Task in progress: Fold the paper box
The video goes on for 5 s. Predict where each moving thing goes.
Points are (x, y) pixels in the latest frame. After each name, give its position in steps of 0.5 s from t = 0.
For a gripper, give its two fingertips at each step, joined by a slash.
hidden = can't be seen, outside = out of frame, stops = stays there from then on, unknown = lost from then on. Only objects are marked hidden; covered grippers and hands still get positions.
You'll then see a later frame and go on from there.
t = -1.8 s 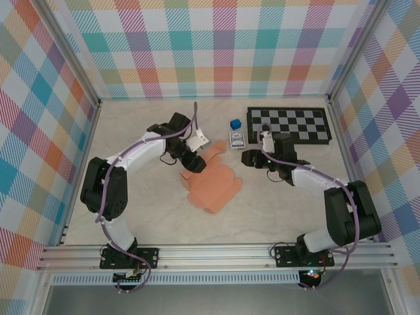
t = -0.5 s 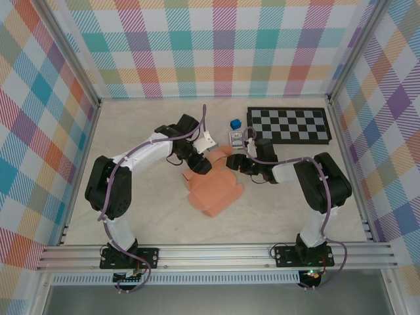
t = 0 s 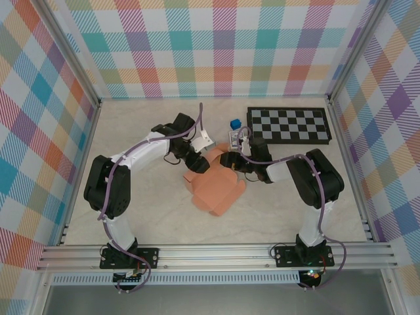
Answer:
salmon paper box: (214, 181) (214, 181) (213, 182) (211, 184) (206, 190) (207, 192) (207, 193) (207, 193) (207, 191) (206, 186) (204, 187)
robot's left gripper: (201, 160)/(207, 169) (201, 157)/(210, 167) (198, 166)/(206, 175) (199, 166)/(206, 175) (199, 167)/(206, 175) (198, 169)/(205, 178) (184, 172)/(197, 183) (169, 192)/(186, 187) (174, 198)/(189, 190) (173, 194)/(188, 186) (170, 187)/(186, 181)
robot's right gripper: (219, 159)/(227, 162) (226, 153)/(235, 155) (221, 149)/(224, 149) (216, 158)/(219, 158) (213, 161)/(216, 162) (214, 164)/(221, 165) (216, 168)/(222, 170) (212, 167)/(219, 170) (210, 167)/(216, 169) (206, 166)/(212, 169) (215, 161)/(222, 164)

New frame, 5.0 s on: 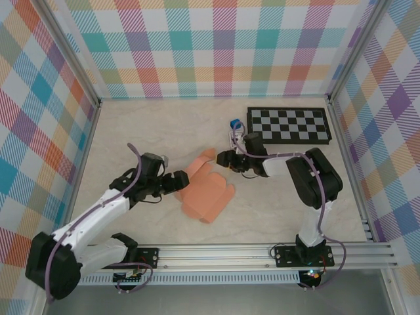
robot's left gripper: (170, 186)/(186, 180) (172, 170)/(190, 178) (185, 167)/(196, 176) (186, 171)/(194, 178) (188, 174)/(195, 180) stops
robot's right gripper: (216, 161)/(222, 164) (222, 152)/(229, 154) (219, 151)/(225, 153) (210, 156)/(215, 158) (211, 162)/(217, 165) (206, 162)/(213, 166) (207, 166)/(217, 170) (205, 165)/(214, 170) (203, 165)/(209, 169) (203, 166)/(207, 169) (202, 169)/(205, 172)

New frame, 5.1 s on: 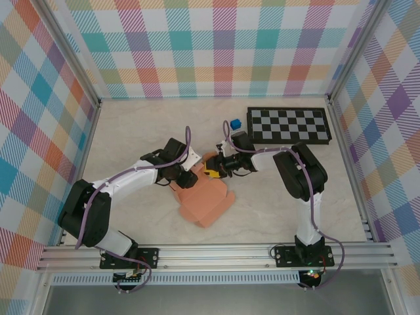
robot's right gripper: (202, 171)/(205, 174) (202, 175)/(204, 178) (201, 176)/(203, 178) (208, 172)/(211, 173) (222, 159)/(230, 156) (214, 160)/(219, 153) (209, 160)/(210, 157) (215, 170)/(215, 169) (210, 174)/(210, 174) (205, 168)/(205, 168) (204, 167)/(204, 167)

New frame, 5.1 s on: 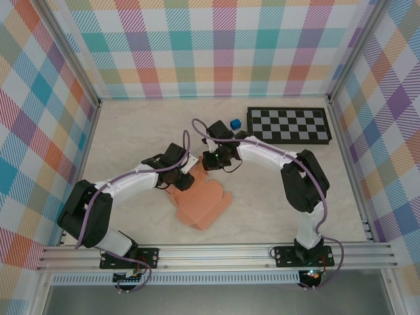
robot's left gripper: (184, 176)/(190, 181) (185, 176)/(192, 181) (186, 178)/(192, 183) (188, 176)/(194, 181) (189, 175)/(195, 181) (190, 177)/(196, 183) (190, 176)/(196, 182) (188, 175)/(194, 182) (190, 176)/(196, 184) (190, 172)/(199, 183) (188, 166)/(199, 176)
robot's right gripper: (205, 168)/(205, 168) (202, 180)/(204, 179) (199, 185)/(202, 183) (207, 194)/(209, 189) (223, 180)/(227, 173) (210, 174)/(213, 166) (205, 176)/(206, 170) (202, 174)/(205, 168) (202, 174)/(205, 168) (200, 169)/(203, 164) (200, 172)/(202, 168)

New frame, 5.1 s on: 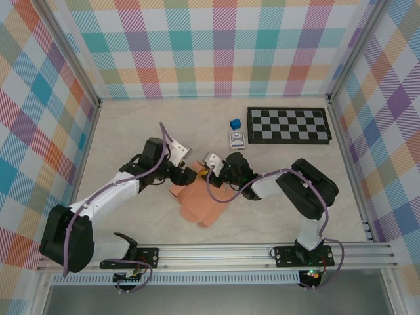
salmon paper box: (200, 194) (199, 194) (200, 191) (200, 188) (198, 187) (195, 185) (196, 184) (197, 183) (198, 181) (199, 188) (199, 188)
robot's left gripper: (184, 164)/(196, 173) (171, 169)/(183, 169) (178, 170)/(188, 170) (185, 165)/(193, 164) (183, 163)/(191, 161) (177, 159)/(185, 155) (179, 162)/(185, 157) (184, 162)/(189, 156) (181, 158)/(187, 152) (179, 155)/(188, 151) (178, 160)/(186, 156)
robot's right gripper: (200, 173)/(202, 168) (199, 175)/(202, 170) (195, 174)/(199, 168) (190, 168)/(193, 164) (190, 167)/(191, 165) (192, 163)/(192, 162) (194, 160)/(194, 159) (194, 160)/(196, 158) (200, 171)/(204, 168) (201, 169)/(206, 163) (208, 172)/(210, 166)

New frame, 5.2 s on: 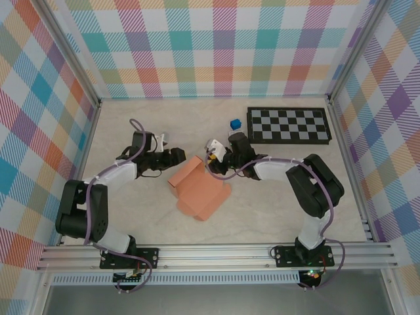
salmon paper box: (199, 188) (195, 188) (193, 187) (194, 185) (196, 184) (195, 184) (193, 182) (199, 181) (217, 177) (234, 173) (238, 176)
robot's left gripper: (178, 161)/(187, 157) (181, 162)/(189, 157) (183, 161)/(191, 157) (186, 159)/(193, 154) (188, 160)/(195, 155) (188, 159)/(195, 155) (186, 159)/(192, 154) (186, 160)/(192, 152) (149, 149)/(158, 137) (150, 171)/(159, 159) (160, 163)/(170, 154)
robot's right gripper: (205, 164)/(208, 158) (201, 165)/(203, 160) (200, 170)/(202, 166) (197, 165)/(197, 164) (192, 167)/(195, 163) (191, 164)/(192, 163) (192, 161)/(193, 160) (193, 161)/(194, 160) (208, 153)/(209, 152) (220, 160)/(220, 159) (220, 164)/(217, 156)

